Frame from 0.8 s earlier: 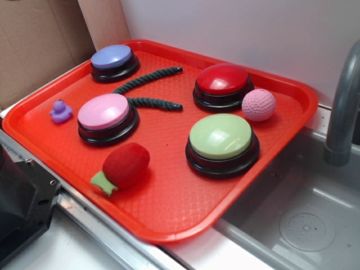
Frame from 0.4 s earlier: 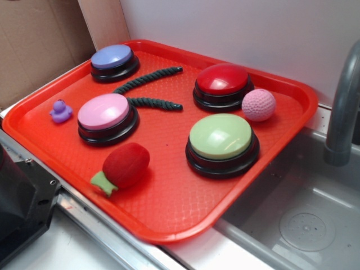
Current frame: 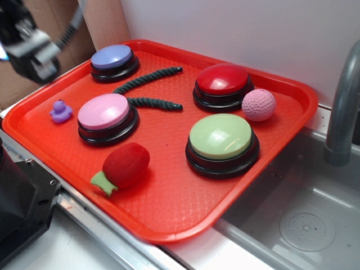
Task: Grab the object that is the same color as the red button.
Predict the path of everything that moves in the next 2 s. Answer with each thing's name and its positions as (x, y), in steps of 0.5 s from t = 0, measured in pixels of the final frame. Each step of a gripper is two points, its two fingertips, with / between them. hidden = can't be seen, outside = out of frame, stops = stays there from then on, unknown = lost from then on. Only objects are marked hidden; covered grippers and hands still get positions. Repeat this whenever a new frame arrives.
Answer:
red plush strawberry: (123, 168) (125, 168) (132, 168) (120, 155) (68, 90)
robot's right gripper: (18, 61)/(48, 80) (73, 143)/(104, 165) (133, 174)/(160, 199) (127, 169)/(148, 188) (77, 100)/(97, 109)

